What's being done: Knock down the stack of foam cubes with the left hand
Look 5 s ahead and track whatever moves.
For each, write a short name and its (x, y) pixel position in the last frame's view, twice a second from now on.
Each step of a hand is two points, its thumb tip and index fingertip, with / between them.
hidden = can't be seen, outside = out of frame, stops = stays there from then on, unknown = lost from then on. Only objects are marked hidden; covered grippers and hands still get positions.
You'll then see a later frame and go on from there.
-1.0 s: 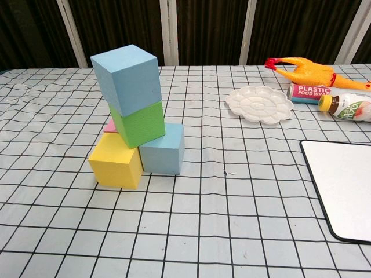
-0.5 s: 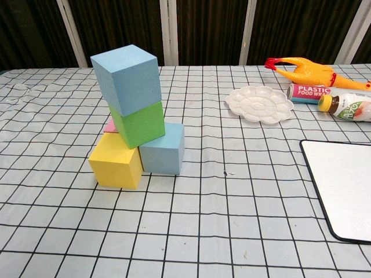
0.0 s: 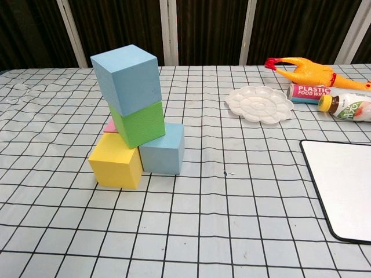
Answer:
light blue foam cube: (128, 81) (128, 81) (128, 81) (128, 81) (128, 81) (128, 81) (132, 81) (149, 83) (164, 108) (181, 210) (191, 255)
green foam cube: (137, 118) (137, 118) (137, 118) (137, 118) (137, 118) (137, 118) (140, 119) (156, 121) (167, 125) (172, 158) (164, 190)
yellow foam cube: (117, 160) (117, 160) (117, 160) (117, 160) (117, 160) (117, 160) (121, 161) (136, 162) stops
light blue foam cube: (162, 148) (162, 148) (162, 148) (162, 148) (162, 148) (162, 148) (166, 148) (181, 147) stops
pink foam cube: (126, 133) (126, 133) (126, 133) (126, 133) (126, 133) (126, 133) (128, 132) (137, 128) (135, 106) (93, 63) (66, 70)
left robot hand: outside outside outside (8, 161)/(33, 95) (50, 145)/(81, 82) (89, 142)/(119, 84) (109, 148)/(138, 94) (125, 147)/(154, 98) (128, 118)/(146, 77) (84, 78)/(96, 34) (58, 82)/(67, 43)

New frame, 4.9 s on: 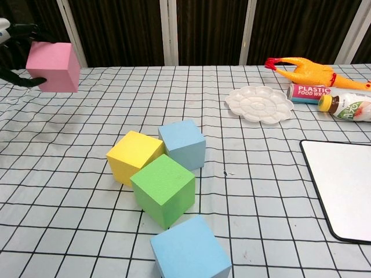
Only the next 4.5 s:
yellow foam cube: (137, 161) (137, 161) (137, 161) (137, 161) (137, 161) (137, 161) (134, 146) (68, 126) (76, 128) (79, 129)
pink foam cube: (54, 67) (110, 81) (129, 97) (133, 101) stops
left robot hand: (46, 80)/(55, 39) (104, 91)/(113, 57) (112, 115)/(131, 62) (76, 159)/(113, 106) (105, 169)/(142, 111) (120, 175)/(159, 119) (123, 157)/(152, 111) (57, 137)/(88, 89) (21, 122)/(60, 58) outside

